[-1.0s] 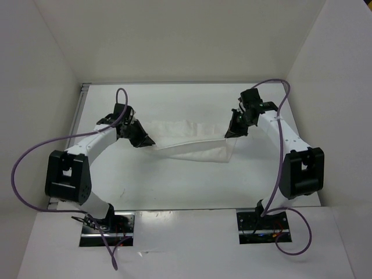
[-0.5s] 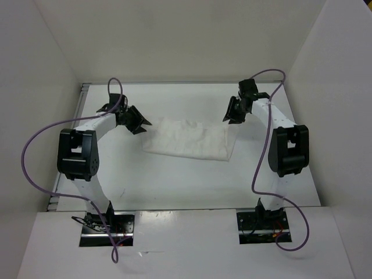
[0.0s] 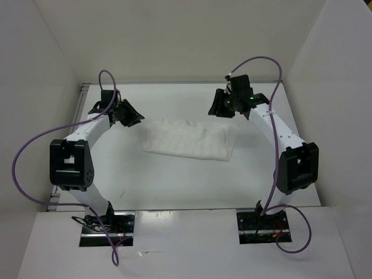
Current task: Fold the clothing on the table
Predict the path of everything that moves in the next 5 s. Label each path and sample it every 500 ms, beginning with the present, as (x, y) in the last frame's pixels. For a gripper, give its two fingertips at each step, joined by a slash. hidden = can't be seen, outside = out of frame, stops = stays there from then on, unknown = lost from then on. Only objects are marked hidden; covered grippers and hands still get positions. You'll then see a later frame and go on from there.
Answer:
white pleated skirt: (189, 139) (189, 139) (186, 141) (186, 141) (186, 141) (184, 141) (182, 142) (181, 143) (181, 143) (182, 140) (185, 135)
robot's left gripper: (141, 120)/(143, 118) (148, 136)/(148, 136) (149, 148)/(150, 147) (152, 122)/(155, 120) (162, 132)/(166, 129) (173, 137)/(175, 136) (188, 155)/(188, 155) (191, 157)/(191, 157) (187, 159)/(187, 159) (190, 160)/(190, 160) (198, 151)/(198, 151)
robot's right gripper: (209, 113)/(216, 115) (204, 143)/(206, 143) (209, 137)/(212, 137) (224, 120)/(236, 124) (226, 135)/(237, 141) (225, 141)/(225, 141) (221, 143)/(221, 143) (219, 143)/(219, 143) (219, 142)/(219, 142) (216, 131)/(216, 131) (210, 129)/(210, 129)

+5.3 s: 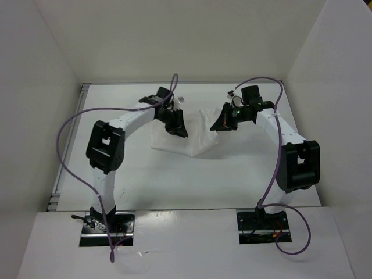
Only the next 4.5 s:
robot's left gripper: (185, 137)/(187, 136) (153, 140)/(153, 140) (155, 147)/(155, 147) (165, 149)/(165, 149) (165, 148)/(165, 148) (166, 120)/(166, 120) (177, 144)/(177, 144) (171, 153)/(171, 153) (160, 134)/(163, 133) (148, 154)/(151, 153)
robot's right gripper: (211, 130)/(211, 130) (210, 127)/(210, 127) (195, 123)/(195, 123) (186, 126)/(186, 126) (171, 125)/(177, 128) (179, 111)/(184, 113) (207, 110)/(213, 113) (210, 112)/(216, 115) (224, 119)/(234, 122) (233, 135)/(249, 140)

